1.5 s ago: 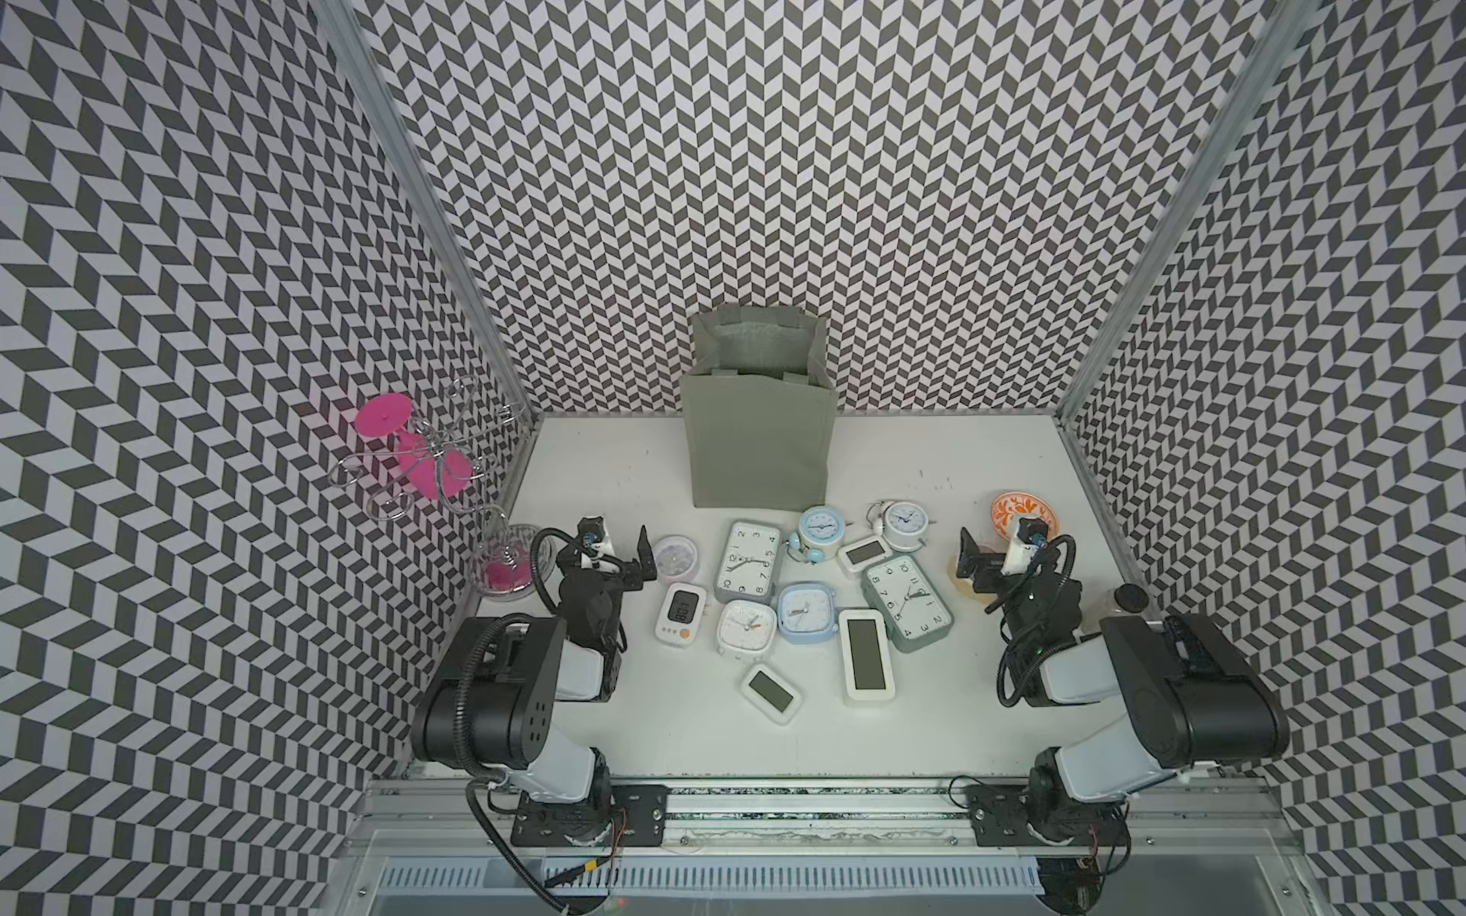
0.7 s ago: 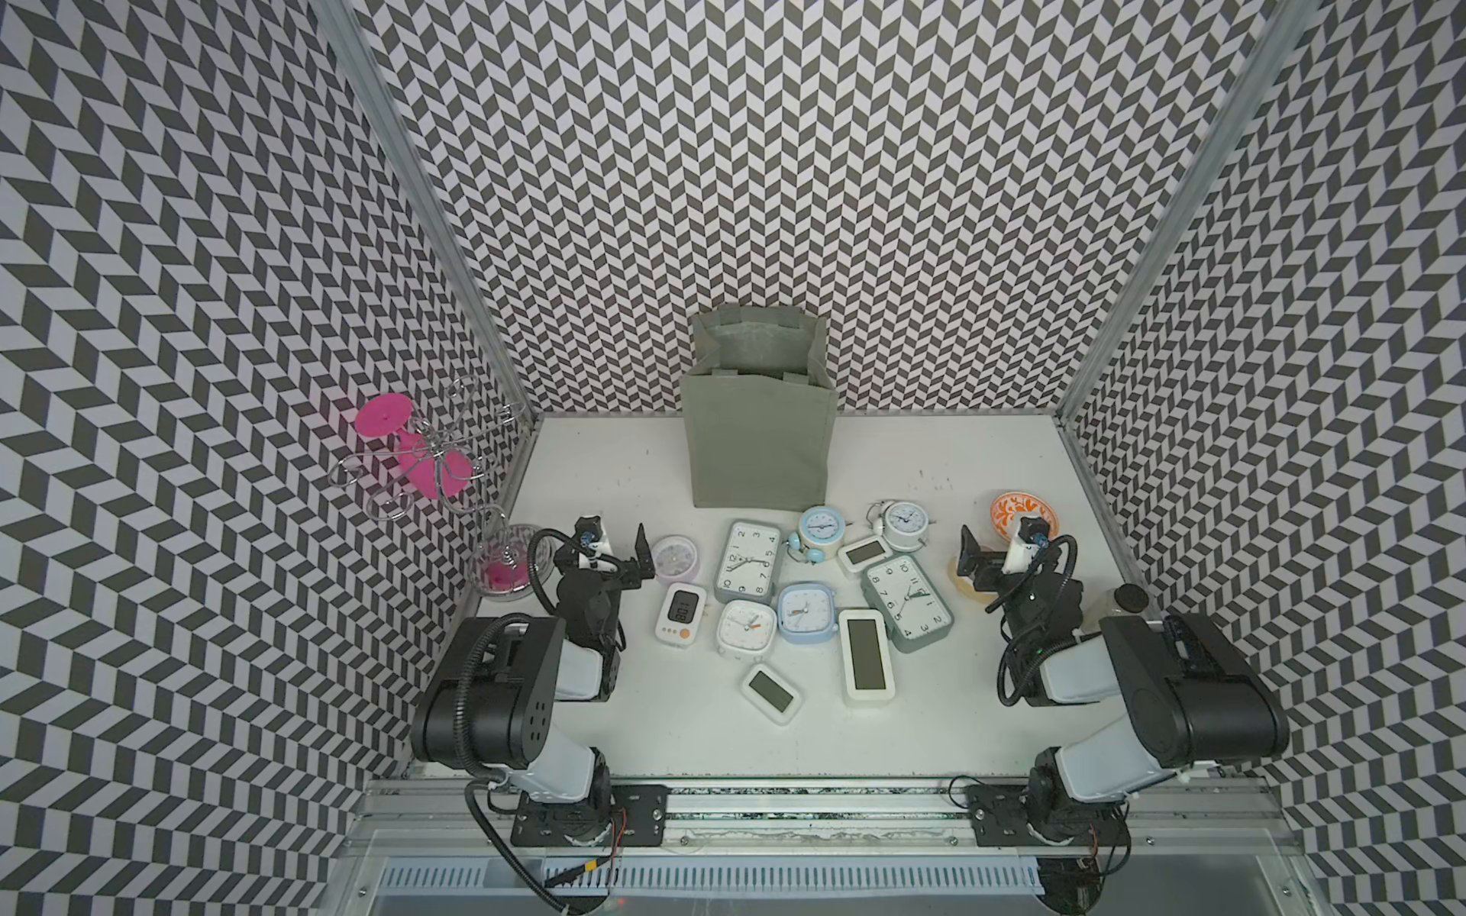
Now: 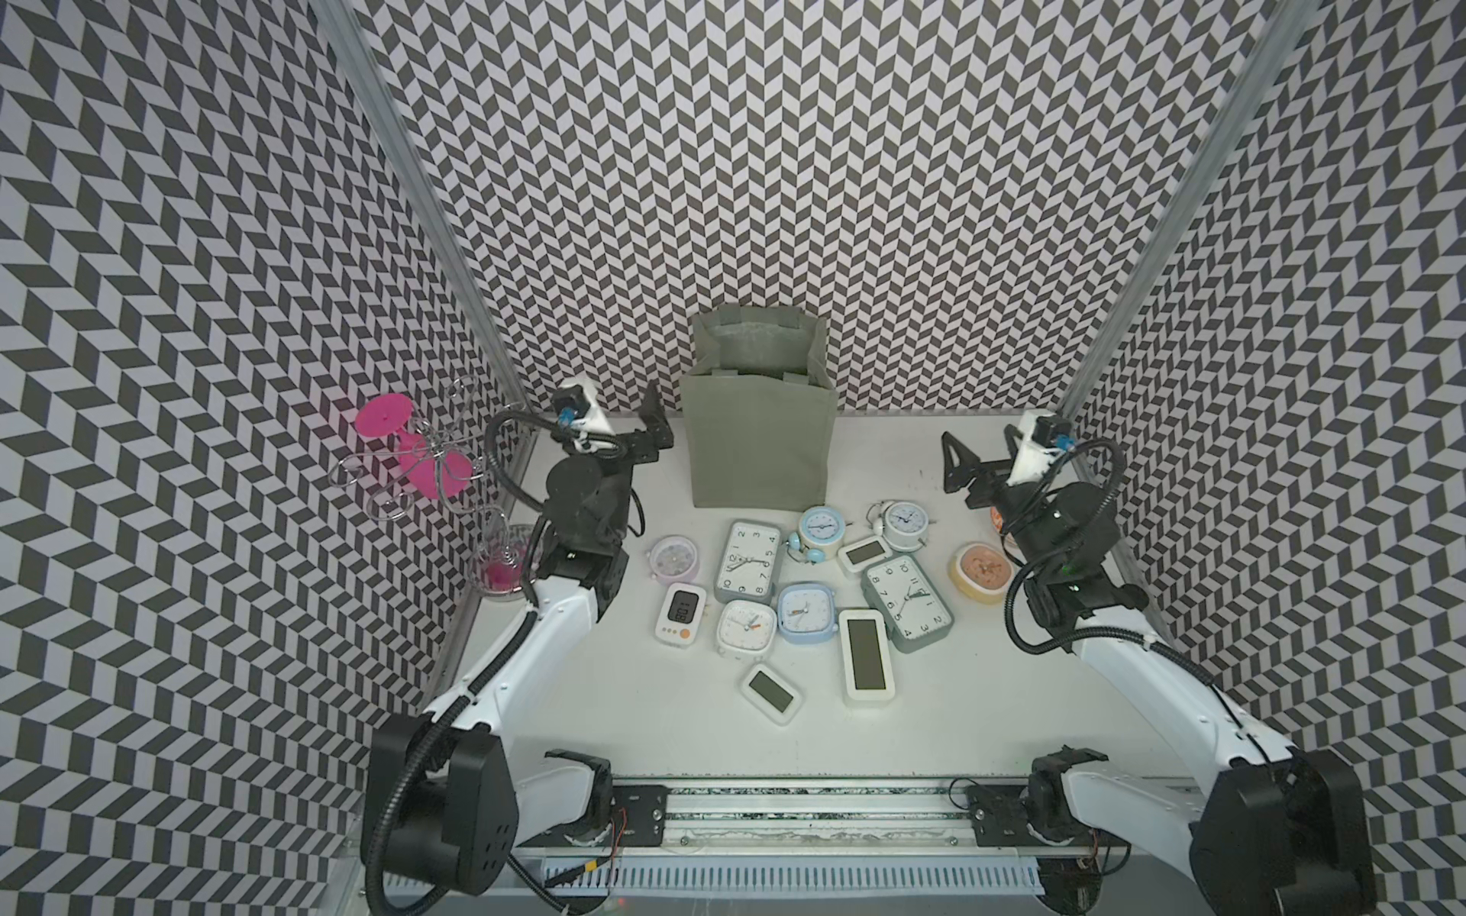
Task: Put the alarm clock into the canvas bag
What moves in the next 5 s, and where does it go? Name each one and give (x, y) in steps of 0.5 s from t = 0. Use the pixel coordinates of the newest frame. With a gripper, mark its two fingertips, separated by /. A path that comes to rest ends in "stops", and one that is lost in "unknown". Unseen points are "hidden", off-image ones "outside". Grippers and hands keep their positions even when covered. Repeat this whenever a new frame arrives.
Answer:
white twin-bell alarm clock: (902, 524) (902, 524) (902, 524) (902, 524) (902, 524) (903, 523) (897, 485) (878, 400) (861, 350) (848, 353) (836, 357)
left gripper: (650, 385)/(582, 385) (700, 405)/(651, 404) (750, 425)/(719, 423) (782, 448)/(760, 444) (796, 463)/(773, 455) (796, 465)/(773, 457) (778, 436)/(759, 429) (737, 370)/(726, 361) (717, 335)/(710, 326) (728, 350)/(720, 339) (740, 364)/(731, 353)
right gripper: (944, 433)/(1010, 428) (918, 468)/(958, 456) (892, 503)/(905, 484) (882, 523)/(884, 501) (883, 529)/(885, 506) (886, 528)/(888, 505) (880, 491)/(889, 469) (858, 400)/(885, 384) (840, 348)/(877, 334) (827, 352)/(863, 340) (813, 357)/(850, 346)

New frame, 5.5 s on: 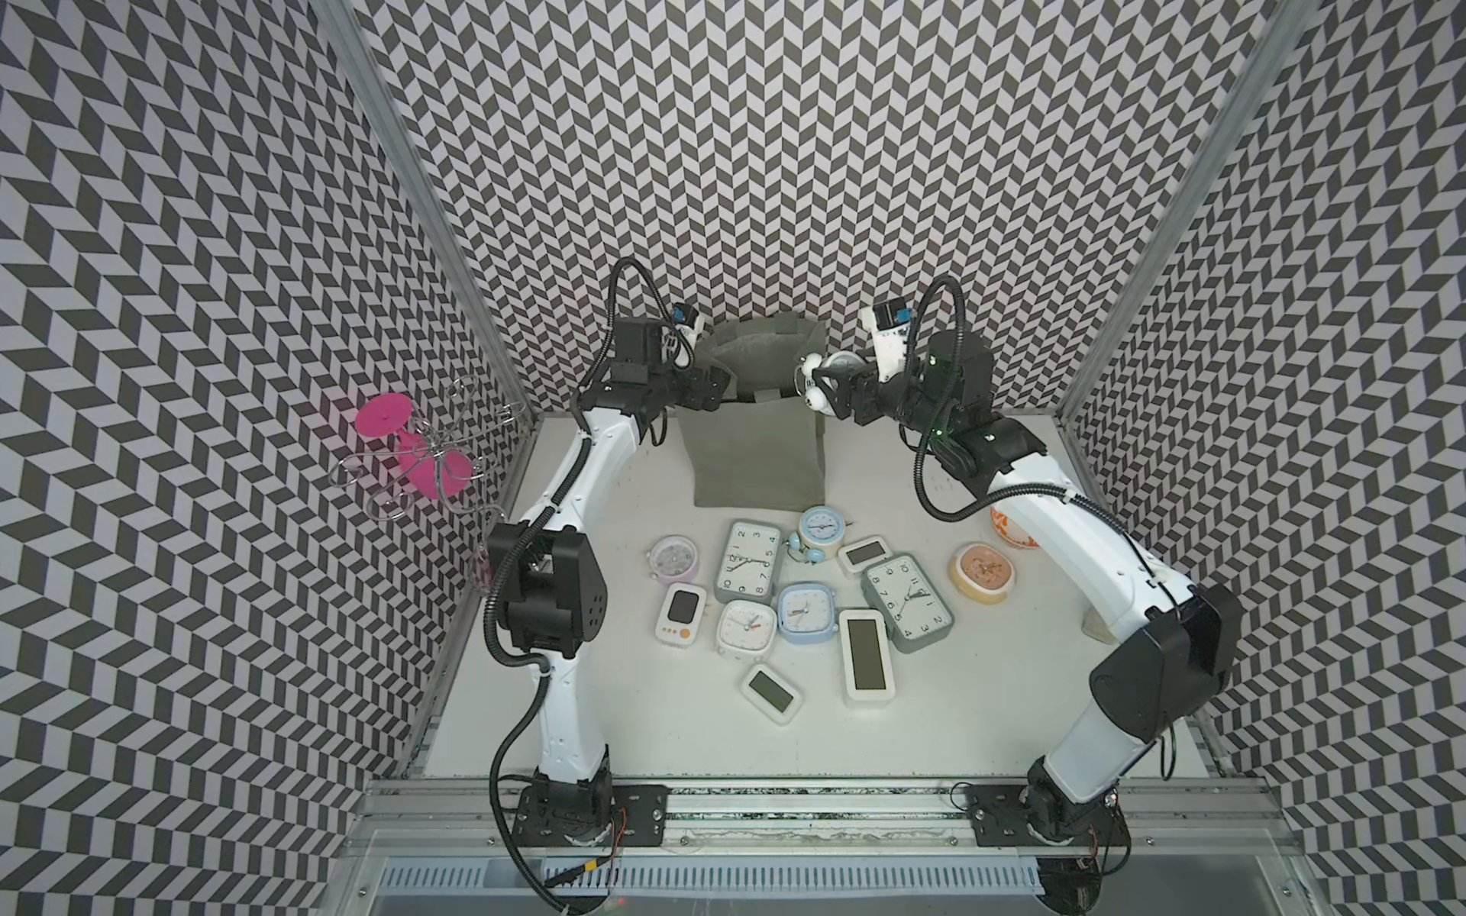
white twin-bell alarm clock: (836, 382) (843, 380) (849, 381) (859, 382) (871, 394) (825, 412) (806, 426) (800, 432) hidden hidden hidden
green canvas bag: (756, 414) (758, 414) (772, 422) (786, 425) (770, 421) (777, 410) (793, 414) (802, 424) (808, 427) (811, 426) (820, 426)
left gripper: (731, 378)/(724, 369) (738, 417)/(731, 405) (714, 395)/(708, 388) (724, 354)/(717, 349) (754, 323)/(747, 318) (783, 332)/(777, 327) (797, 339)/(790, 334) (815, 347)/(808, 341) stops
right gripper: (813, 380)/(850, 369) (820, 378)/(857, 366) (826, 378)/(863, 367) (836, 381)/(873, 369) (847, 394)/(884, 380) (806, 412)/(838, 401) (783, 424)/(818, 412) (780, 429)/(811, 419) (779, 432)/(807, 423) (782, 430)/(808, 422) (792, 423)/(820, 414)

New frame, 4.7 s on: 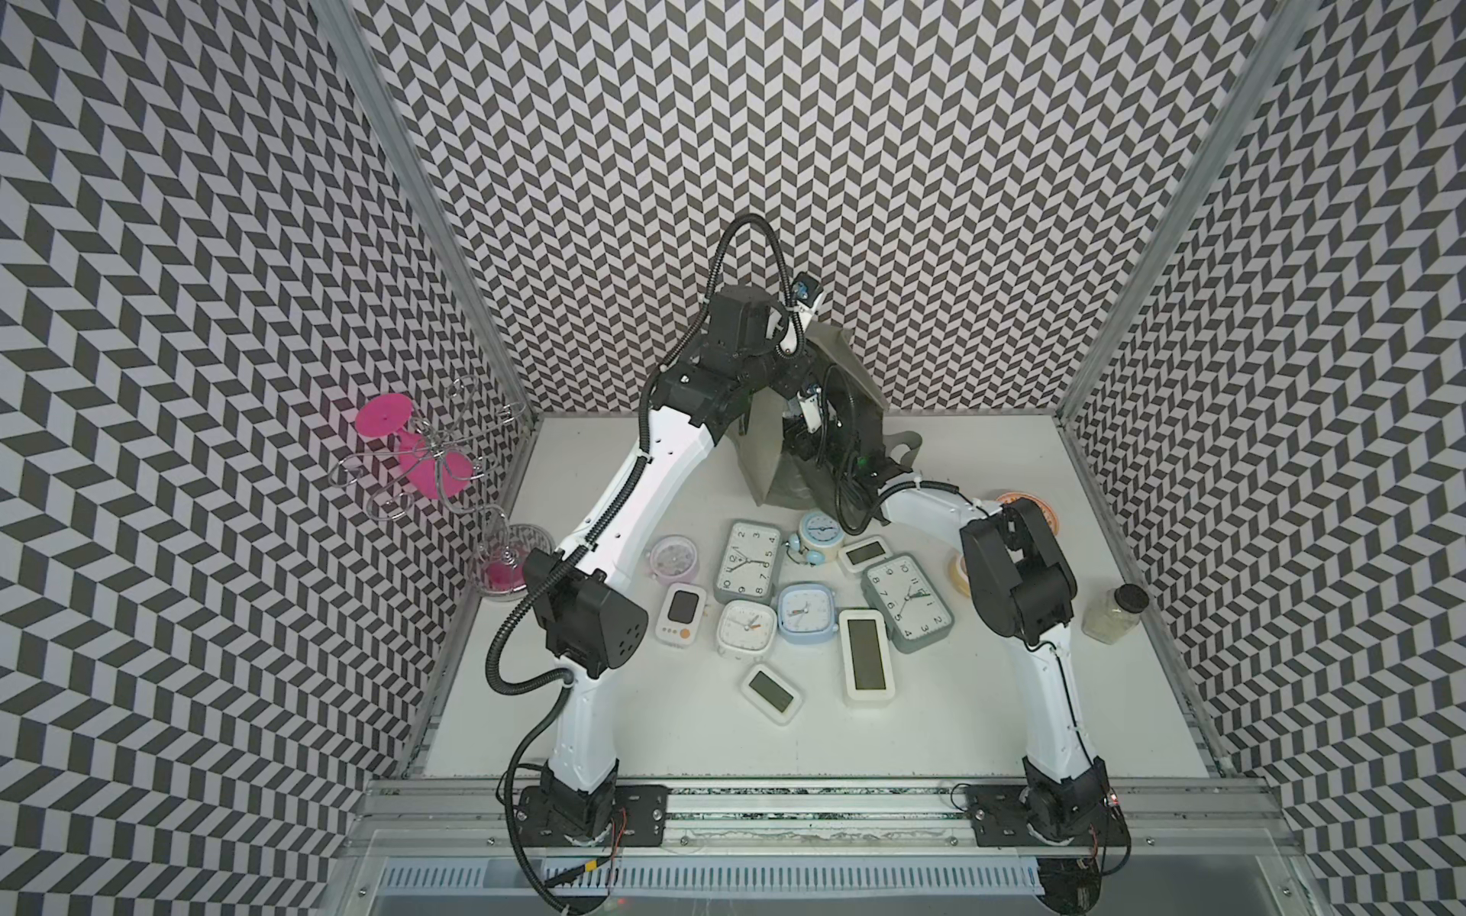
green canvas bag: (813, 426) (824, 426) (834, 426) (843, 426) (843, 425) (843, 424) (843, 424) (838, 419) (824, 414) (815, 419) (812, 424)
left gripper: (818, 350)/(811, 343) (810, 349)/(803, 343) (801, 347)/(795, 342) (795, 346)/(788, 341) (797, 345)/(790, 340) (798, 344)/(792, 339) (799, 343)/(793, 339) (794, 347)/(783, 340) (774, 386)/(758, 373) (794, 426)/(777, 416) (806, 438)/(792, 431)
right gripper: (783, 428)/(809, 421) (797, 419)/(827, 408) (811, 410)/(846, 395) (828, 404)/(866, 386) (855, 407)/(891, 393) (882, 410)/(915, 399) (898, 426)/(922, 416) (894, 427)/(904, 418) (884, 401)/(891, 394) stops

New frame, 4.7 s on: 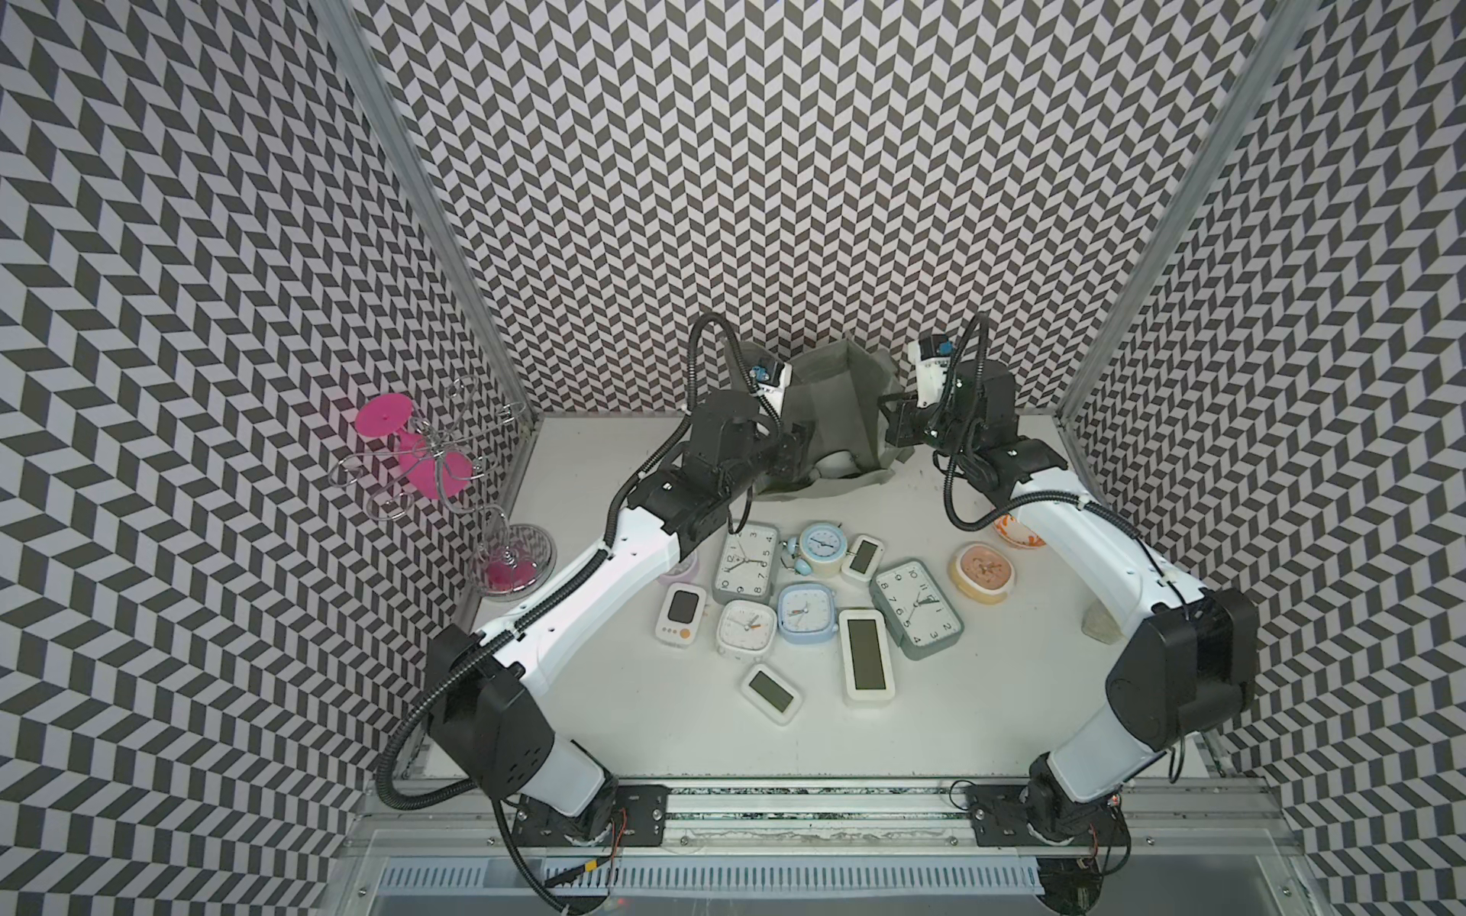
green canvas bag: (813, 421) (812, 426) (810, 431) (809, 435) (812, 431) (816, 426) (818, 424) (814, 431) (848, 436) (838, 446) (834, 461)
left gripper: (813, 437)/(797, 431) (802, 439)/(789, 432) (790, 440)/(780, 434) (779, 442)/(772, 435) (771, 429)/(764, 423) (763, 416)/(756, 410) (764, 414)/(754, 409) (764, 389)/(752, 381) (810, 381)/(795, 375) (833, 405)/(819, 397) (838, 418)/(827, 407)
right gripper: (880, 408)/(886, 401) (880, 411)/(887, 404) (881, 414)/(888, 407) (882, 417)/(889, 410) (881, 400)/(888, 393) (880, 383)/(887, 376) (877, 370)/(883, 365) (870, 365)/(876, 360) (868, 353)/(875, 349) (862, 361)/(869, 354) (855, 383)/(862, 376)

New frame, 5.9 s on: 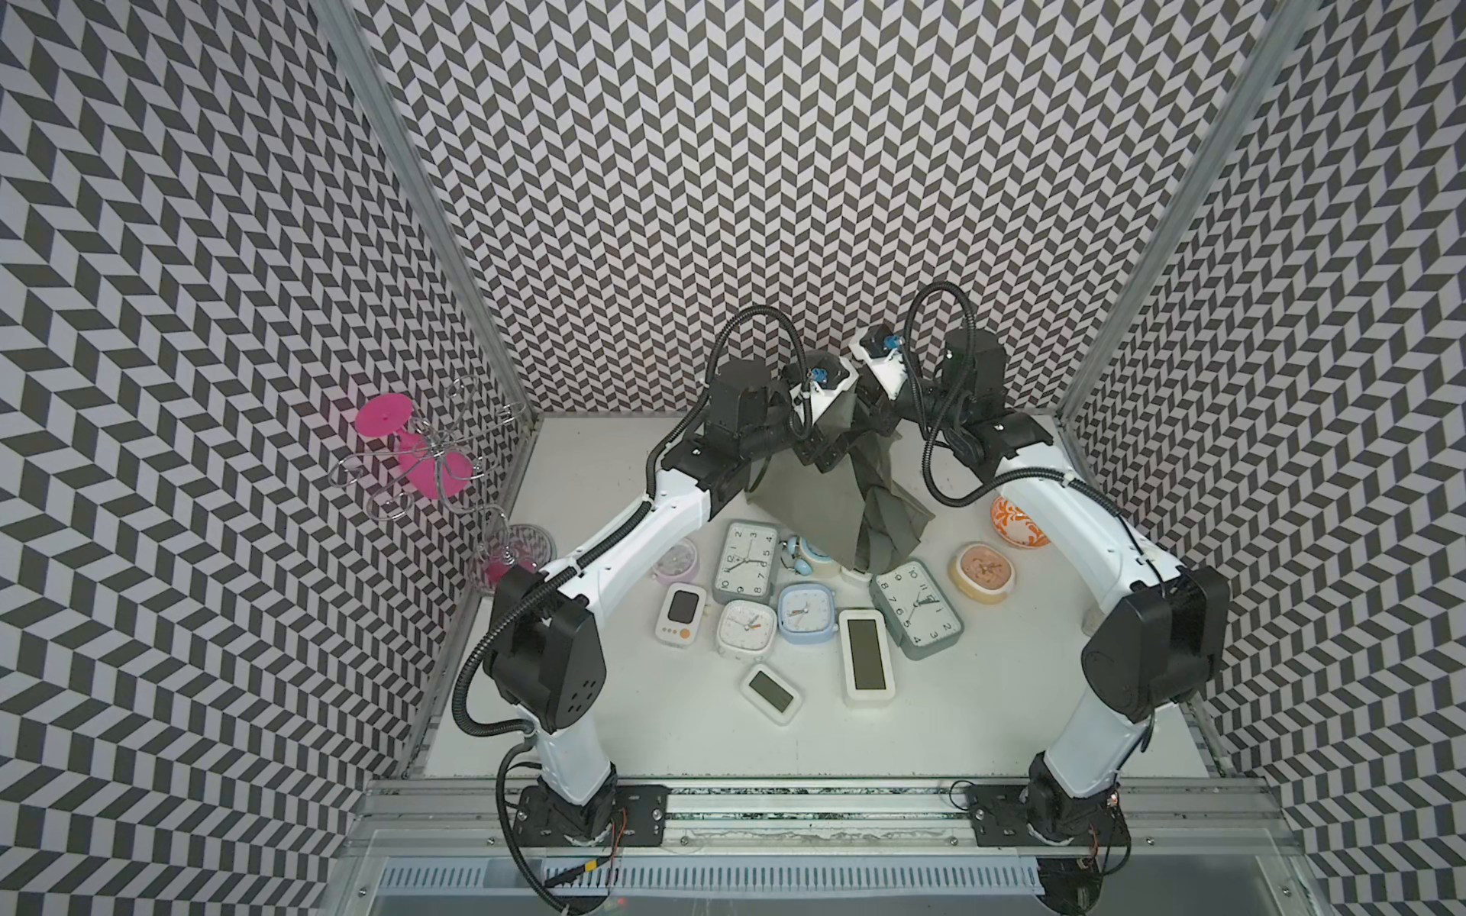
green canvas bag: (838, 472) (832, 453) (826, 436) (823, 433) (822, 433) (823, 432) (825, 431) (826, 429) (809, 420) (787, 414) (777, 417)
left gripper: (850, 440)/(838, 428) (829, 402)/(819, 393) (812, 372)/(805, 367) (811, 366)/(804, 362) (813, 369)/(806, 364) (813, 369)/(806, 364) (811, 369)/(804, 364) (809, 369)/(802, 364) (780, 341)/(773, 337) (736, 326)/(729, 321) (704, 336)/(697, 331)
right gripper: (854, 396)/(861, 389) (865, 406)/(873, 393) (882, 435)/(914, 417) (881, 485)/(911, 464) (857, 503)/(871, 483) (834, 479)/(847, 466) (836, 479)/(846, 468) (838, 479)/(846, 471) (891, 443)/(897, 437) (907, 405)/(914, 401) (893, 400)/(900, 390)

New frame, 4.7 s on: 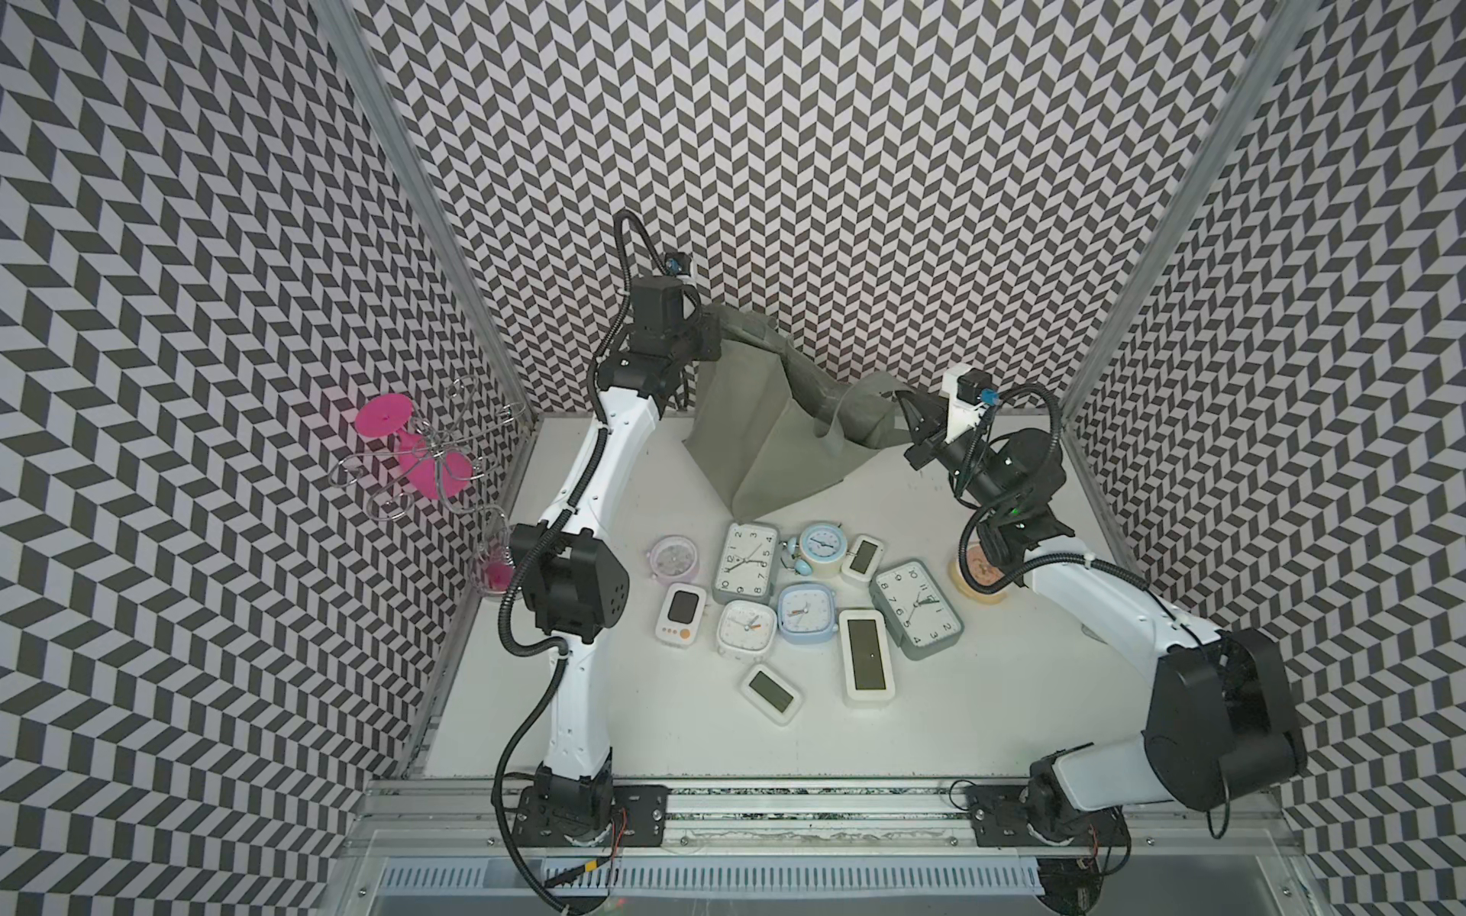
green canvas bag: (781, 414) (774, 419) (765, 415) (759, 413) (755, 411) (750, 409) (758, 399) (809, 374) (828, 405) stops
left gripper: (719, 327)/(712, 323) (694, 341)/(687, 337) (688, 341)/(682, 337) (685, 349)/(678, 344) (687, 345)/(680, 341) (690, 339)/(683, 335) (695, 337)/(688, 332) (716, 349)/(709, 344) (747, 362)/(739, 356) (747, 350)/(733, 348) (772, 503)/(754, 497)
right gripper: (896, 396)/(902, 392) (891, 403)/(898, 389) (880, 462)/(917, 431) (839, 448)/(875, 427) (831, 435)/(858, 420) (832, 426)/(851, 416) (842, 398)/(853, 391) (878, 320)/(885, 313) (894, 356)/(902, 348) (919, 371)/(937, 362) (869, 512)/(889, 503)

